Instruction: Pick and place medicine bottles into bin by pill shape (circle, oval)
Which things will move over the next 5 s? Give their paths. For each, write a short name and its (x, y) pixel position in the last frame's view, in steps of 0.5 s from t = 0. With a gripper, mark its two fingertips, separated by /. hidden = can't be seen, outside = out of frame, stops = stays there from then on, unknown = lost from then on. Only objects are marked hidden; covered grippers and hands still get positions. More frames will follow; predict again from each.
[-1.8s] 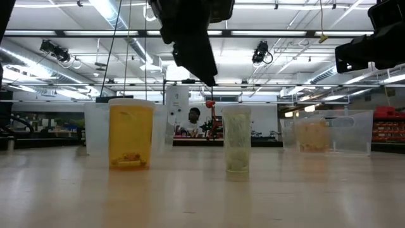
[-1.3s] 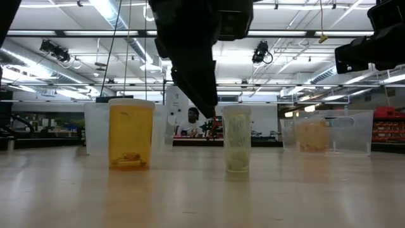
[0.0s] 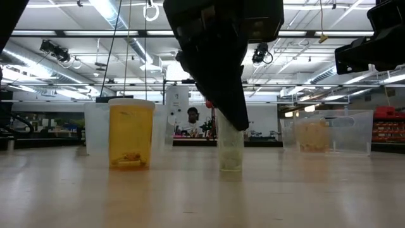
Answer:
pale translucent pill bottle: (230, 139) (215, 92) (186, 72) (167, 79) (149, 85) (139, 99) (132, 116) (128, 126) hidden hidden hidden
robot's left gripper: (241, 132)/(242, 131) (225, 88)/(226, 83) (195, 68)/(193, 65) (177, 60)/(174, 58) (158, 74)/(155, 75) (141, 96)/(140, 97) (133, 120)/(135, 122) (133, 124)/(136, 125) (133, 114)/(137, 115) (154, 70)/(148, 67) (109, 84)/(97, 77)

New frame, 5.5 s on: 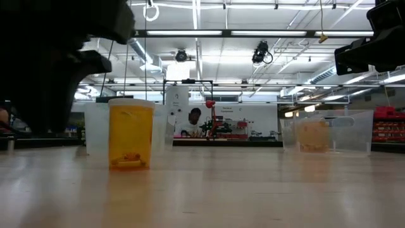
amber pill bottle with white cap: (130, 134) (130, 134) (139, 134) (163, 135) (194, 136) (221, 136) (251, 136) (272, 136) (275, 136) stops
robot's left gripper: (64, 133)/(50, 135) (100, 148)/(93, 151) (113, 165)/(108, 168) (143, 154)/(141, 156) (169, 141)/(168, 143) (194, 157)/(195, 159) (223, 147)/(225, 148) (245, 123)/(248, 122) (229, 99)/(229, 99) (169, 49)/(169, 48) (166, 37)/(166, 36)
robot's right gripper: (344, 58)/(335, 60) (344, 59)/(335, 59) (334, 18)/(327, 23) (309, 28)/(303, 34) (280, 47)/(275, 53) (283, 62)/(268, 73) (290, 58)/(263, 73) (279, 53)/(255, 69) (275, 67)/(251, 82) (264, 69)/(238, 78) (254, 47)/(230, 62)

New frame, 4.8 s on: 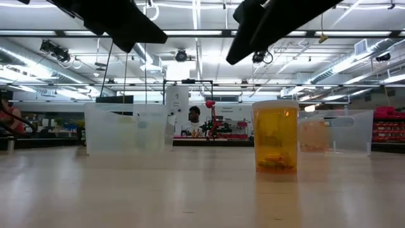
amber pill bottle with white cap: (275, 136) (275, 136) (275, 136) (274, 129) (271, 117) (272, 104) (288, 83) (302, 82) (314, 93) (326, 105) (333, 125)
robot's left gripper: (166, 39)/(166, 38) (166, 37)/(166, 36) (160, 28)/(159, 28) (158, 29)/(157, 27) stops
robot's right gripper: (255, 50)/(231, 64) (255, 49)/(232, 63) (258, 81)/(230, 87) (272, 130)/(244, 125) (274, 132)/(254, 128) (267, 96)/(252, 96) (276, 70)/(266, 74) (301, 72)/(296, 76) (319, 103)/(318, 101) (317, 105)/(321, 107) (322, 124)/(330, 123)

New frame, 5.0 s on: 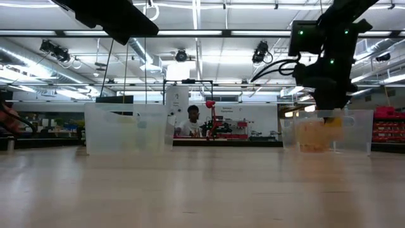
amber pill bottle with white cap: (333, 125) (329, 130) (328, 136) stops
robot's left gripper: (157, 32)/(156, 30) (157, 35)/(155, 34) (157, 29)/(155, 28) (168, 42)/(168, 41) (168, 25)/(168, 25) (168, 11)/(168, 10) (159, 28)/(159, 27) (134, 47)/(134, 47) (104, 44)/(104, 44) (99, 45)/(97, 42) (99, 44)/(98, 43)
robot's right gripper: (322, 124)/(330, 123) (318, 130)/(326, 129) (315, 123)/(323, 122) (302, 85)/(307, 90) (310, 39)/(306, 53) (326, 37)/(315, 53) (328, 37)/(313, 53) (327, 40)/(313, 56) stops

